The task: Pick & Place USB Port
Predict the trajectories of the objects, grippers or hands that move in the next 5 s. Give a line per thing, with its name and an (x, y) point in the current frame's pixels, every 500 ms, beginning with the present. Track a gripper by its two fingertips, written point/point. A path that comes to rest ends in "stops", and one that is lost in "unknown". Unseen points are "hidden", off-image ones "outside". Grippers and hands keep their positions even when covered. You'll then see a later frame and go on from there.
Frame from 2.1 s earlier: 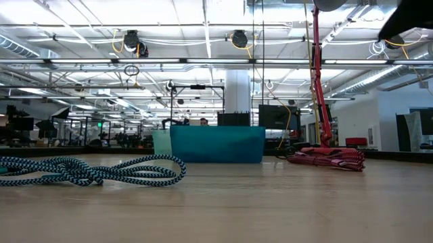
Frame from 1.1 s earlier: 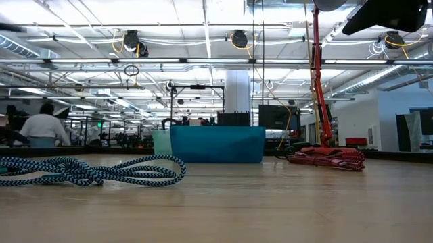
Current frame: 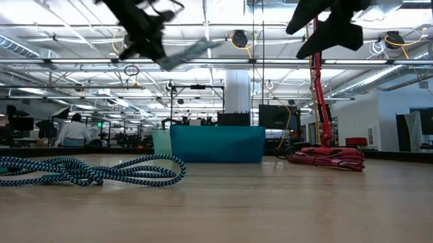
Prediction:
light blue cable bundle: (188, 54) (200, 99) (183, 111) (185, 121) hidden hidden hidden hidden hidden hidden hidden
robot's left gripper: (167, 65)/(167, 65) (186, 104)/(186, 104) (173, 113)/(174, 113) (177, 129)/(178, 129) (174, 137)/(175, 137) (174, 130)/(179, 130) (180, 80)/(186, 76) (186, 42)/(188, 32) (162, 11)/outside (101, 21)/(85, 2) (80, 49)/(56, 27)
robot's right gripper: (284, 31)/(294, 54) (274, 33)/(285, 55) (274, 35)/(285, 56) (270, 39)/(282, 59) (271, 41)/(283, 60) (269, 38)/(281, 58) (268, 38)/(280, 58) (265, 39)/(276, 59) (260, 37)/(272, 58) (257, 36)/(271, 57) (257, 35)/(271, 56)

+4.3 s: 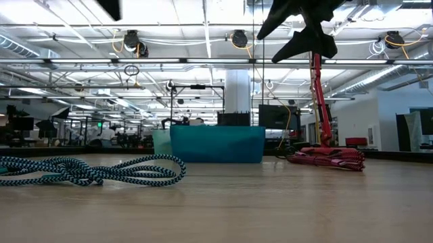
blue and black braided cable: (87, 171) (87, 171) (87, 171) (87, 171) (104, 144) (170, 102) (212, 90) (216, 124) hidden hidden hidden
robot's left gripper: (119, 19)/(108, 3) (82, 37)/(59, 15) (69, 102)/(41, 90) (55, 171)/(22, 178) (48, 168)/(45, 168) (153, 103)/(153, 103) (198, 96)/(198, 95) (200, 124)/(200, 124) (200, 134)/(200, 134) (200, 134)/(200, 134) (204, 80)/(206, 77)
robot's right gripper: (257, 36)/(271, 57) (256, 36)/(271, 57) (257, 35)/(271, 58) (258, 27)/(269, 60) (253, 2)/(259, 39) outside/(258, 36) (250, 26)/(256, 55) (266, 46)/(274, 68) (266, 48)/(274, 70) (266, 49)/(274, 70) (292, 75)/(305, 95)

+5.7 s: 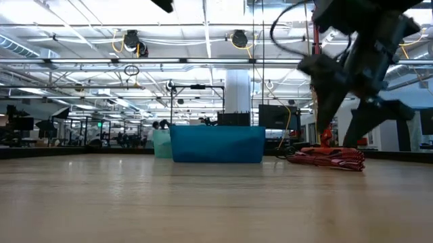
red braided cable: (327, 159) (327, 159) (307, 142) (247, 62) (209, 25) (219, 55) (224, 74) (218, 89) (215, 102) (213, 115) hidden
teal plastic bin: (217, 144) (217, 144) (215, 144) (205, 144) (205, 144) (205, 144) (205, 144) (205, 144) (205, 144) (205, 144) (216, 144)
robot's left gripper: (172, 12)/(172, 4) outside (111, 2)/outside (110, 8)/(105, 3) (104, 4)/outside (109, 6)/outside (121, 13)/(127, 8) (123, 17)/(129, 14) (122, 17)/(129, 13) (115, 14)/(121, 10) (113, 12)/(120, 8)
robot's right gripper: (317, 131)/(342, 144) (304, 162)/(323, 167) (306, 157)/(308, 158) (229, 53)/(230, 55) (206, 23)/(207, 25) (212, 56)/(212, 57) (221, 65)/(221, 66) (217, 98)/(217, 98) (211, 106)/(211, 106) (212, 118)/(212, 118) (225, 137)/(225, 137)

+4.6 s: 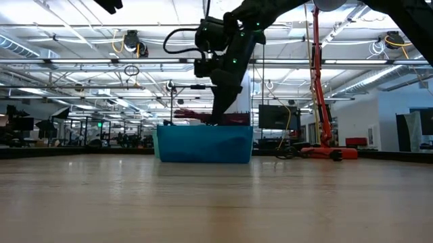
teal plastic bin: (205, 144) (216, 144) stops
robot's left gripper: (114, 14)/(120, 10) (114, 13)/(120, 8) (114, 12)/(120, 8) (114, 12)/(120, 8) (114, 12)/(120, 8) (114, 12)/(120, 8) (114, 12)/(120, 8) (114, 12)/(121, 7) (113, 13)/(118, 8) (103, 0)/outside outside
robot's right gripper: (213, 119)/(213, 119) (224, 137)/(224, 137) (224, 133)/(226, 132) (215, 51)/(218, 57) (245, 88)/(245, 89) (270, 128)/(270, 128) (257, 126)/(257, 126) (257, 121)/(257, 121) (325, 50)/(325, 50) outside outside

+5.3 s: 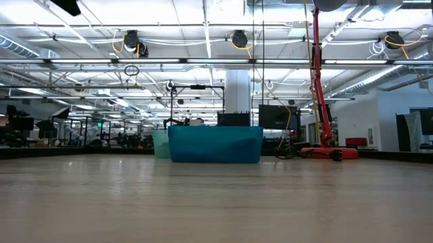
white coiled cable: hidden hidden hidden hidden (362, 81) (222, 7) (207, 50) (200, 77) (198, 98) (203, 77) (213, 65)
robot's left gripper: (76, 15)/(73, 4) (77, 7)/outside (68, 4)/outside (70, 3)/outside (69, 5)/outside (63, 4)/outside (98, 13)/(102, 2) (113, 24)/(122, 17) (115, 31)/(123, 26) (141, 64)/(149, 57) (191, 52)/(192, 39)
robot's right gripper: outside outside outside outside (369, 93)/(370, 94) (234, 20)/(234, 20) (227, 63)/(227, 63) (213, 81)/(214, 82) (214, 99)/(215, 99) (221, 78)/(222, 78) (231, 64)/(231, 65)

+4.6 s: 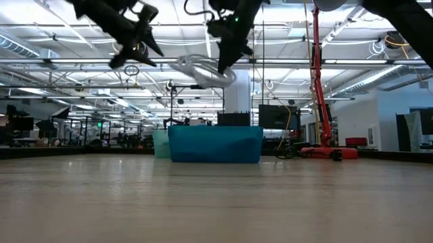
white coiled cable: (205, 71) (214, 64) (216, 70) (217, 75) (218, 81) (225, 77) (224, 50) (222, 41) (222, 43) (222, 47) (221, 60)
robot's left gripper: (156, 65)/(163, 56) (194, 53)/(195, 40) (197, 62)/(199, 50) (183, 65)/(188, 58) (184, 66)/(189, 63) (193, 59)/(203, 44) (201, 52)/(210, 30) (210, 42)/(218, 18) (209, 36)/(213, 8) (209, 44)/(217, 20) (198, 58)/(210, 47)
robot's right gripper: (223, 70)/(223, 70) (231, 66)/(231, 66) (232, 75)/(232, 75) (235, 75)/(235, 75) (238, 82)/(238, 82) (246, 86)/(247, 86) (241, 53)/(241, 54) (238, 52)/(238, 53) (240, 53)/(240, 54) (246, 58)/(247, 58) (244, 66)/(245, 66)

